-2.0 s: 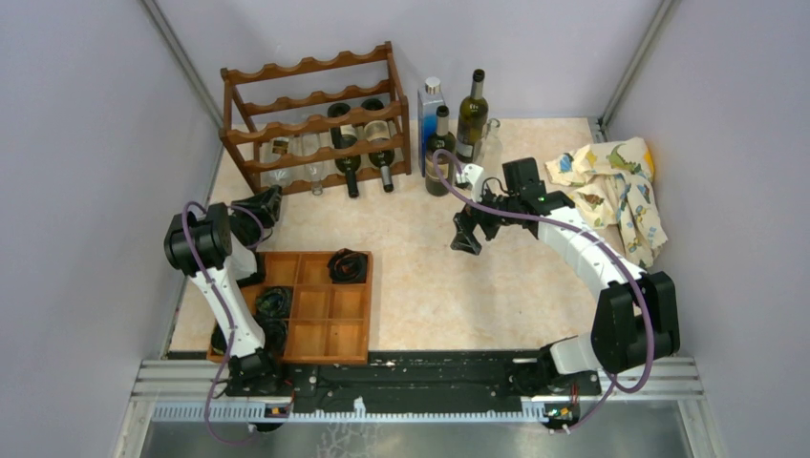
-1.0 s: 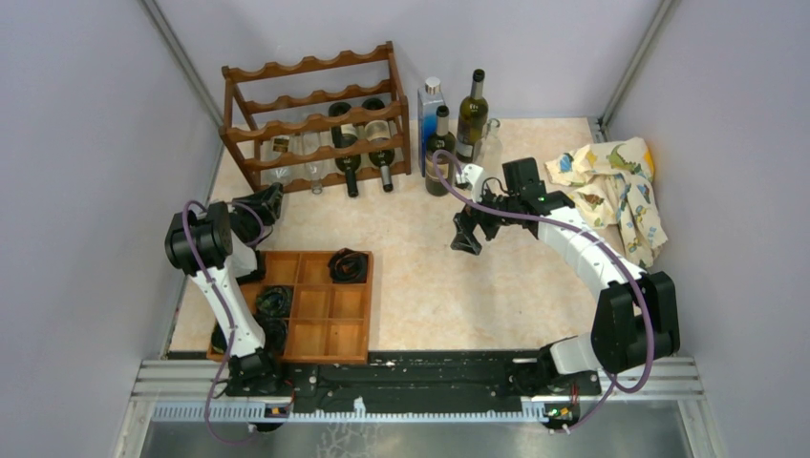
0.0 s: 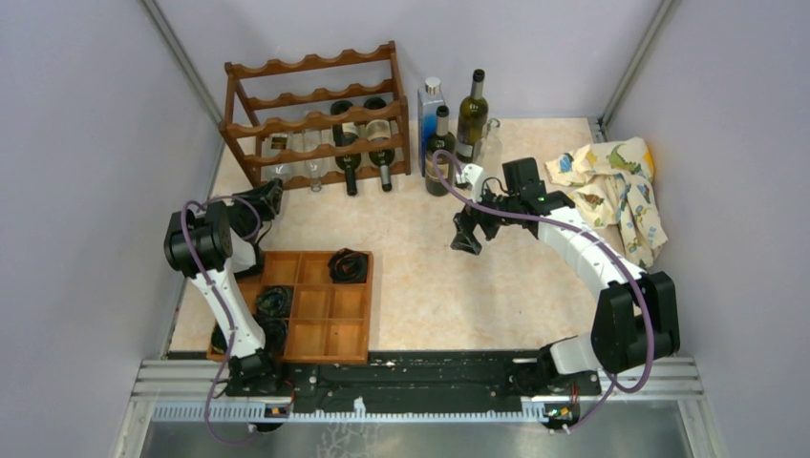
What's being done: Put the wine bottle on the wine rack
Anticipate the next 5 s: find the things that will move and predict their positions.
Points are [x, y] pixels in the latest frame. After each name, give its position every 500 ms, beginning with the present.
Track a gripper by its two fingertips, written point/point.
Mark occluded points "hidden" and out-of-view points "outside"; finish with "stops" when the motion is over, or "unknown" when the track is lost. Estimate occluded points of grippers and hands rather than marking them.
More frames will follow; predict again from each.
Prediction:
robot's left gripper: [280, 184]/[277, 178] [280, 185]/[277, 179] [280, 179]/[277, 173] [276, 178]/[273, 172] [273, 178]/[270, 173] [270, 171]/[267, 166] [274, 168]/[271, 163] [279, 168]/[277, 162] [281, 174]/[276, 159] [281, 184]/[281, 171] [281, 171]/[284, 163]

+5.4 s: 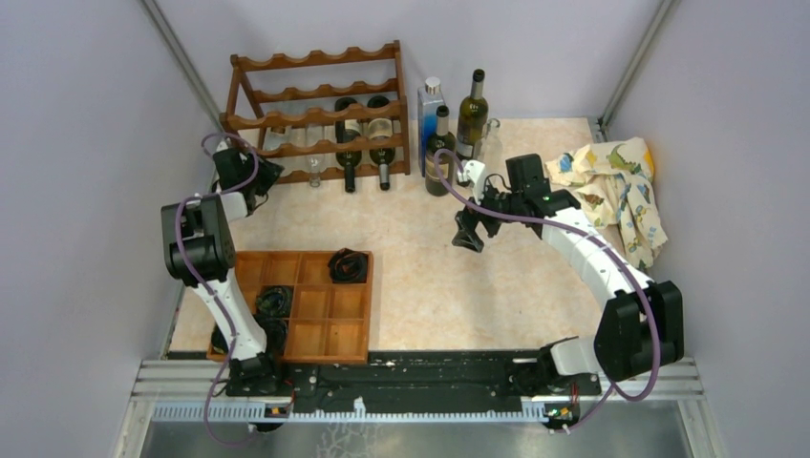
robot's left gripper: [275, 177]/[282, 168] [275, 183]/[287, 171] [259, 180]/[277, 161] [239, 180]/[259, 156] [183, 44]/[188, 7] outside outside outside outside [266, 123]/[275, 113] [295, 205]/[304, 194]
robot's right gripper: [453, 241]/[467, 213] [454, 243]/[469, 214] [455, 244]/[469, 215] [458, 241]/[472, 209] [452, 232]/[470, 201] [452, 224]/[472, 194] [453, 220]/[476, 192] [455, 219]/[478, 191] [458, 219]/[482, 188] [455, 186]/[481, 153] [443, 138]/[468, 114]

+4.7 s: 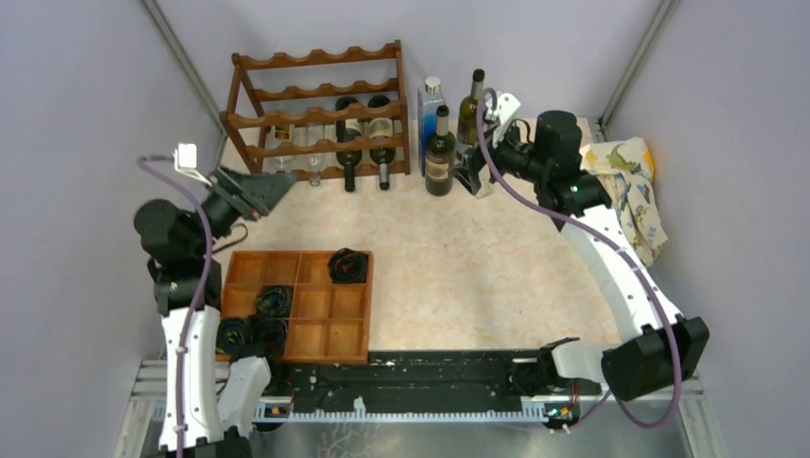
green wine bottle with brown label: [438, 157] [438, 157] [438, 157] [438, 157] [445, 179] [454, 226] [458, 244] [459, 243] [456, 245] [452, 247] [447, 249]
robot's left gripper: [283, 177]/[294, 172] [293, 204]/[302, 193] [306, 216]/[310, 201] [311, 224]/[311, 207] [355, 235]/[352, 212] [407, 238]/[405, 207] [427, 259]/[437, 225] [439, 265]/[450, 233] [447, 262]/[458, 231] [453, 260]/[462, 234] [443, 263]/[454, 241]
robot's right gripper: [449, 168]/[476, 138] [440, 135]/[464, 114] [429, 133]/[448, 118] [431, 119]/[438, 113] [444, 154]/[452, 147] [455, 219]/[462, 209] [458, 259]/[463, 248] [454, 269]/[456, 258] [446, 276]/[447, 266] [440, 278]/[441, 267] [445, 300]/[448, 263]

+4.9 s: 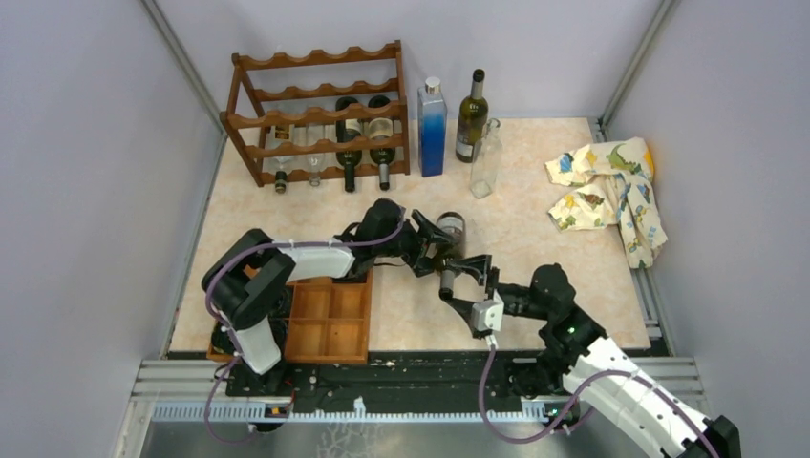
green wine bottle with brown label: [449, 249] [432, 246] [415, 244] [418, 241] [429, 240] [432, 235] [442, 224] [443, 212] [444, 210] [447, 209] [439, 208]
robot's left gripper: [447, 263]/[457, 241] [417, 251]/[429, 237] [404, 251]/[418, 252] [411, 248]/[424, 253] [427, 249]/[438, 255] [417, 239]/[431, 249] [400, 253]/[409, 265] [427, 264]/[430, 269] [434, 258]/[435, 261] stops
robot's right gripper: [443, 297]/[446, 263] [454, 293]/[467, 251] [438, 229]/[459, 220] [424, 223]/[438, 225] [418, 219]/[432, 223] [425, 209]/[434, 213] [434, 199]/[441, 202] [433, 186]/[440, 189] [438, 181]/[444, 186] stops

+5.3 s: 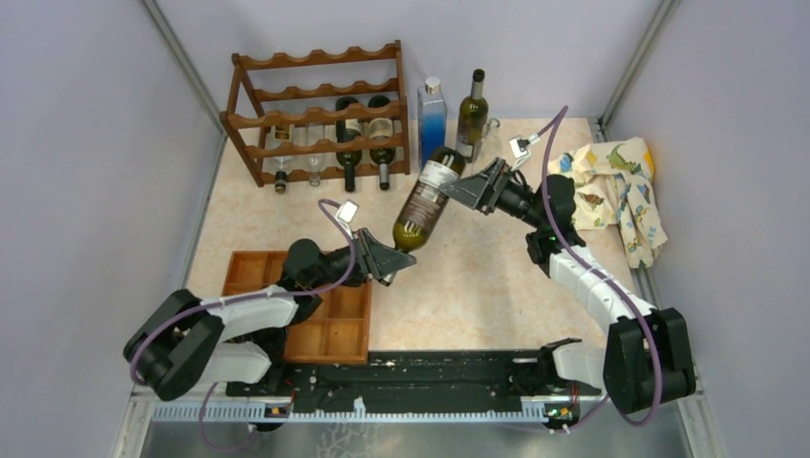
green wine bottle with brown label: [424, 206] [368, 197] [332, 191] [291, 185] [289, 190] [282, 186] [277, 182] [275, 178] [267, 173] stops
robot's left gripper: [415, 256]/[415, 257] [366, 251]/[370, 250] [331, 241]/[338, 239] [295, 230]/[302, 227] [292, 234]/[299, 231] [285, 235]/[292, 232] [278, 226]/[286, 223] [277, 224]/[285, 221] [267, 217]/[275, 214] [267, 219]/[275, 215] [264, 208]/[272, 205]
robot's right gripper: [441, 185]/[449, 189] [446, 196]/[456, 193] [445, 212]/[458, 207] [450, 219]/[464, 212] [449, 224]/[462, 213] [449, 220]/[461, 208] [448, 217]/[460, 205] stops

